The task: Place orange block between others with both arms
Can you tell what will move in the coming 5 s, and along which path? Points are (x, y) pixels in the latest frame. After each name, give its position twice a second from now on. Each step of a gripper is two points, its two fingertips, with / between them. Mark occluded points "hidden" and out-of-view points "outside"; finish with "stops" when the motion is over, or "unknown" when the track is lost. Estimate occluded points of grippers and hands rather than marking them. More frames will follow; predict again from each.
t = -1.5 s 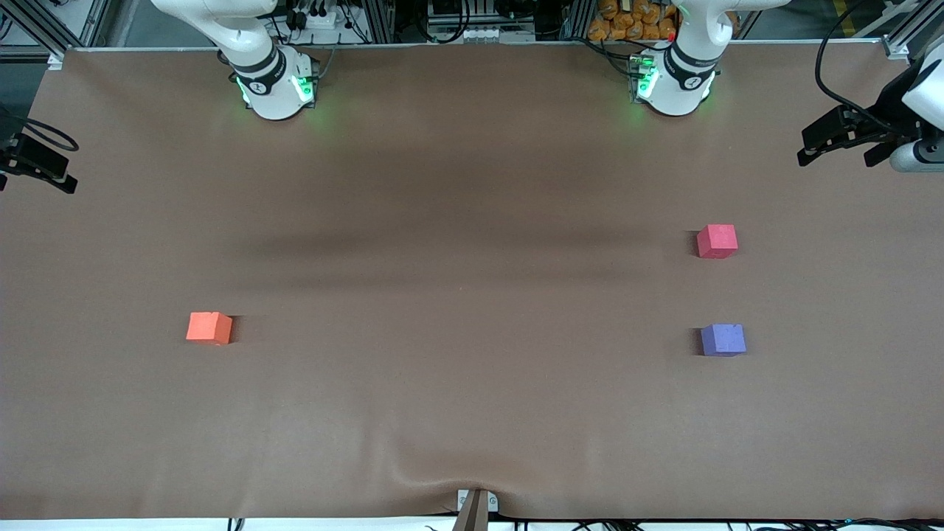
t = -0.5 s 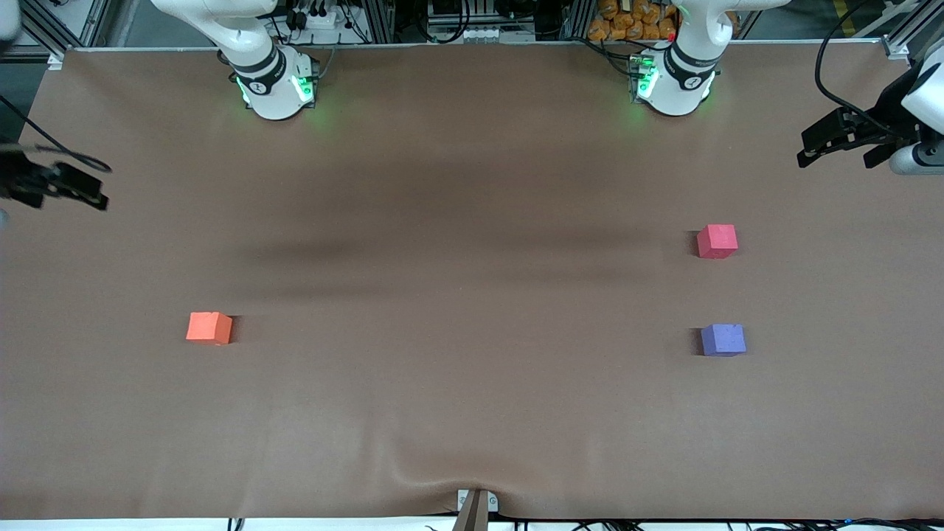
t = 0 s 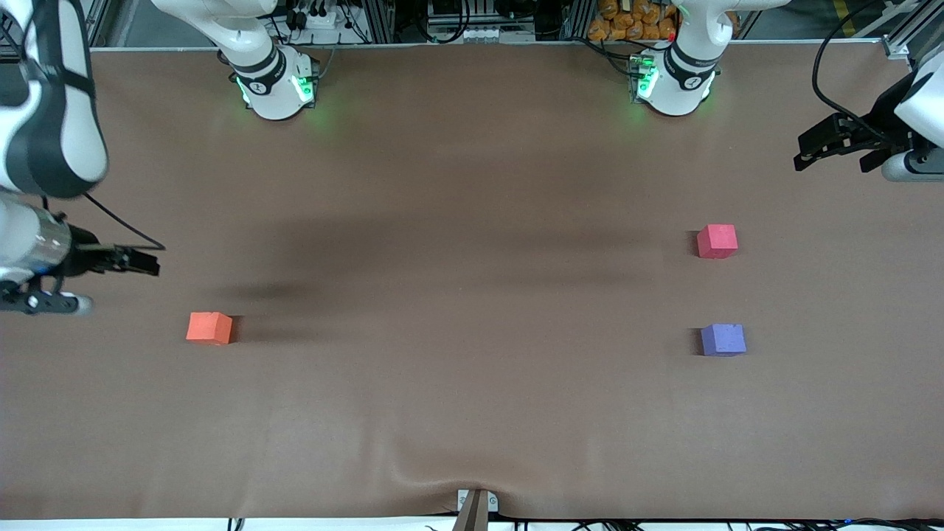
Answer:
orange block: (209, 327) (209, 327) (209, 327) (209, 327) (209, 327) (215, 324) (222, 321) (235, 316) (365, 303) (459, 275) (485, 270)
robot's left gripper: (798, 166)/(858, 167) (798, 167)/(858, 168) (799, 167)/(858, 167) (799, 167)/(859, 167) (803, 167)/(863, 167) (805, 168)/(865, 167) (807, 168)/(867, 167) (806, 168)/(866, 167) (802, 172)/(862, 172) (797, 182)/(857, 183) (778, 190)/(836, 193)
robot's right gripper: (105, 268)/(155, 270) (140, 312)/(186, 314) (168, 332)/(210, 332) (174, 330)/(215, 331) (182, 323)/(222, 323) (192, 323)/(217, 324) (195, 327)/(218, 326) (214, 314)/(241, 308) (350, 299)/(373, 288) (443, 273)/(466, 267) (472, 264)/(494, 263)

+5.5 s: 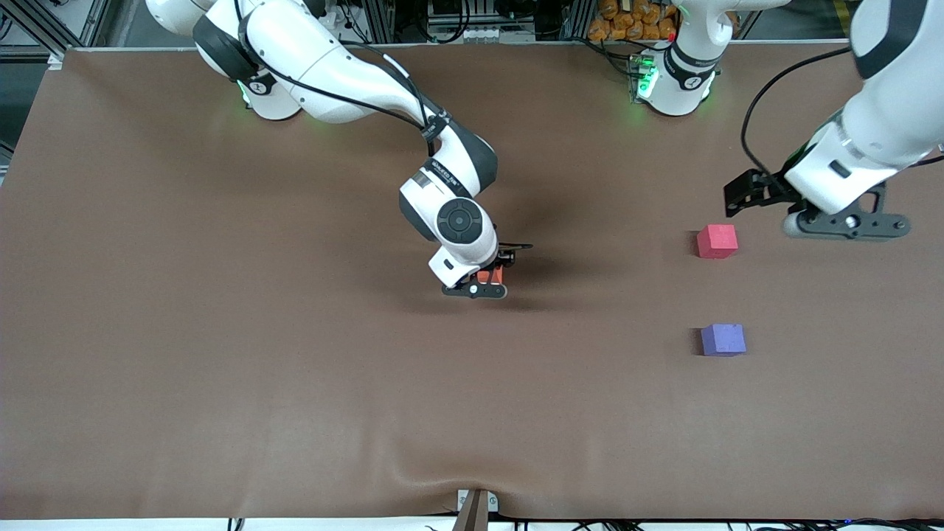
robot's left gripper: (730, 212)/(787, 215) (703, 225)/(759, 230) (688, 227)/(743, 234) (634, 234)/(687, 237) (584, 238)/(635, 243) (525, 245)/(572, 252) (472, 257)/(514, 260) (469, 261)/(509, 259) (463, 261)/(501, 259) (469, 266)/(507, 265) (475, 268)/(499, 269)
robot's right gripper: (474, 263)/(496, 264) (473, 263)/(496, 265) (465, 263)/(503, 266) (463, 269)/(502, 272) (430, 297)/(470, 305) (350, 350)/(390, 356) (292, 386)/(331, 391) (278, 395)/(317, 398) (256, 402)/(295, 404) (222, 401)/(265, 399) (160, 340)/(208, 334)

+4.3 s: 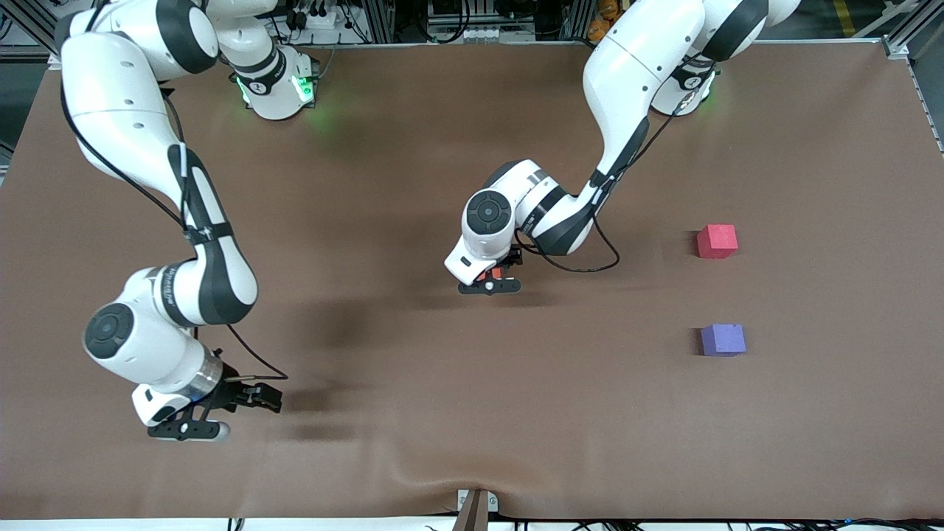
orange block: (487, 270) hidden hidden hidden (703, 291) (723, 296) stops
robot's left gripper: (467, 264)/(505, 263) (474, 267)/(501, 268) (481, 275)/(505, 276) (583, 288)/(610, 288) (696, 289)/(722, 292) (711, 291)/(736, 294) stops
robot's right gripper: (234, 408)/(276, 408) (184, 368)/(231, 363) (101, 285)/(154, 281) (46, 204)/(106, 201) (36, 181)/(96, 179) (20, 178)/(83, 177) (14, 176)/(78, 176) (8, 172)/(72, 173) (11, 170)/(73, 175) stops

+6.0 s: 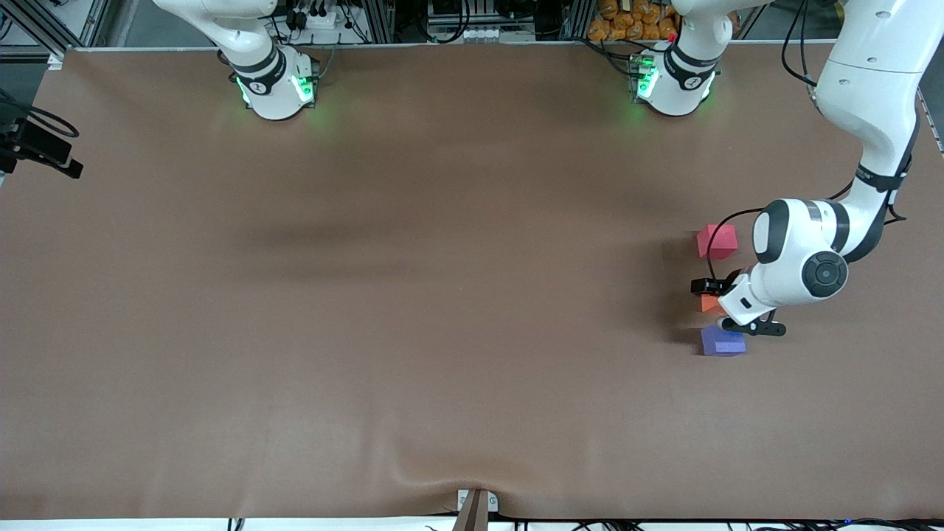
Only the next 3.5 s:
robot's left gripper: (697, 290)/(733, 294) (706, 295)/(744, 299) (739, 290)/(784, 292) (770, 268)/(823, 271) (793, 255)/(851, 258) (806, 233)/(869, 237) (804, 213)/(869, 215) (808, 193)/(873, 194)

